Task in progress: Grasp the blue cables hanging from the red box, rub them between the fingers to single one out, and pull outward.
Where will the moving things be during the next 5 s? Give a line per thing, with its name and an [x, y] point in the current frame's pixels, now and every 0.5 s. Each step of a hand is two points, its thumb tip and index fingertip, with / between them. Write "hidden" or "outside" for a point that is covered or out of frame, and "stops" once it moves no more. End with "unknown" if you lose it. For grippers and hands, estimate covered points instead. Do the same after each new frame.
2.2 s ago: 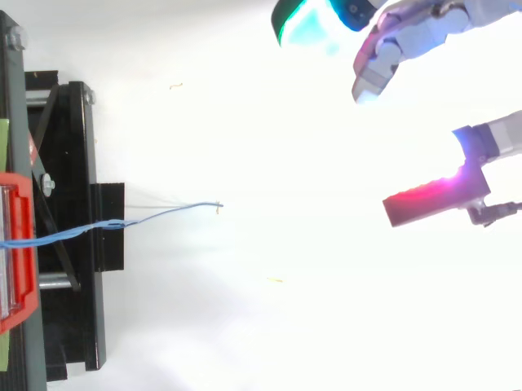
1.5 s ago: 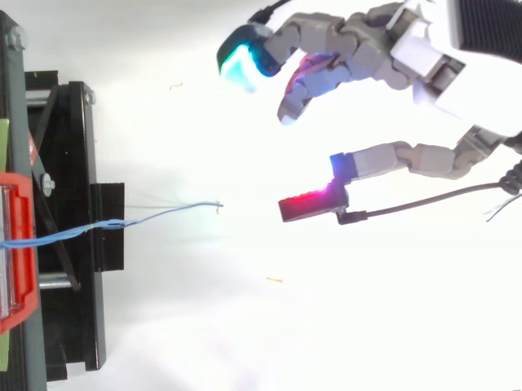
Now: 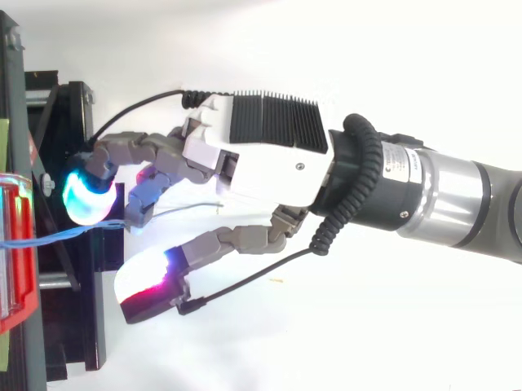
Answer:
blue cables: [108, 224] [105, 251] [103, 270] [101, 285] [104, 302] [111, 308] [116, 319] [118, 328] [122, 333] [128, 335] [135, 336]
robot hand with glowing fingertips: [121, 288]/[88, 217] [115, 290]/[93, 249] [109, 290]/[96, 276] [109, 296]/[97, 298] [127, 314]/[115, 319] [151, 323]/[138, 328] [166, 345]/[147, 338] [172, 360]/[149, 347] [176, 374]/[151, 354] [176, 381]/[158, 356] [172, 380]/[166, 357]

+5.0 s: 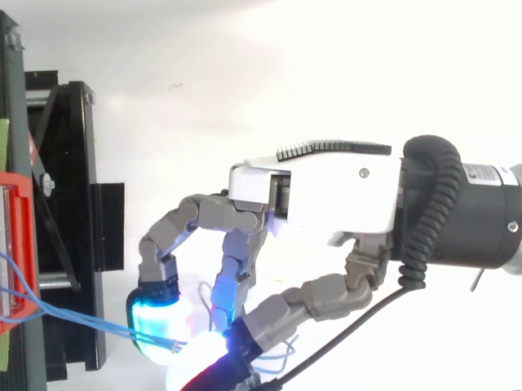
blue cables: [135, 336] [135, 336] [136, 340] [137, 344] [141, 350] [139, 353] [135, 350] [133, 354] [132, 361] [132, 365] [131, 366]
robot hand with glowing fingertips: [172, 380]/[166, 357] [174, 379]/[168, 359] [176, 383]/[171, 364] [179, 386]/[175, 369] [191, 389]/[179, 374] [205, 389]/[181, 379] [187, 389]/[185, 376] [191, 389]/[183, 378] [203, 389]/[179, 381] [209, 389]/[181, 385] [210, 389]/[185, 388]

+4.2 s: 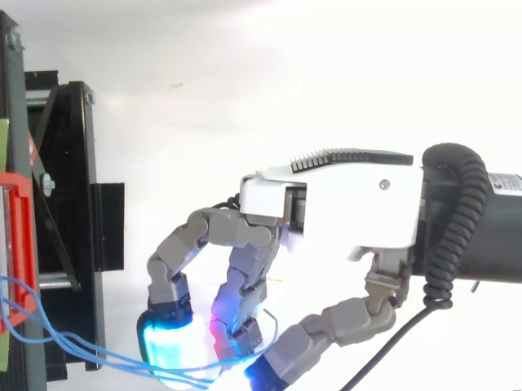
blue cables: [132, 364] [131, 365] [131, 367] [130, 370] [129, 368] [130, 367] [134, 371] [127, 374] stops
robot hand with glowing fingertips: [208, 389]/[178, 383] [209, 389]/[183, 386] [210, 389]/[187, 389] [203, 389]/[186, 389] [189, 389]/[188, 389] [193, 389]/[189, 389] [199, 389]/[183, 389] [206, 389]/[173, 389] [193, 389]/[174, 389] [194, 389]/[174, 389] [201, 389]/[177, 389]

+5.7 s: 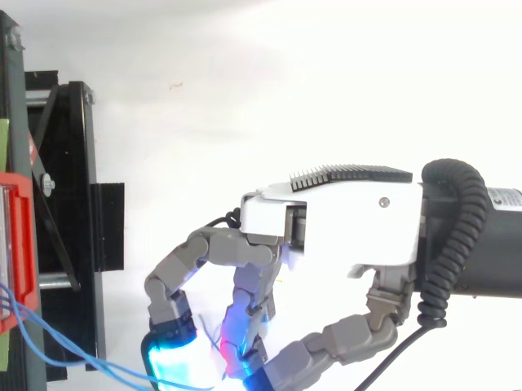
blue cables: [119, 371] [119, 367] [119, 365] [119, 361] [118, 359] [117, 361] [117, 363] [120, 357] [128, 339] [135, 322] [132, 320]
robot hand with glowing fingertips: [204, 389]/[183, 389] [200, 389]/[184, 389] [197, 389]/[184, 389] [203, 389]/[185, 389] [204, 389]/[184, 389] [199, 389]/[182, 389] [195, 389]/[182, 389] [202, 386]/[194, 383] [228, 375]/[225, 363] [254, 363]/[256, 344] [251, 357]/[253, 339]

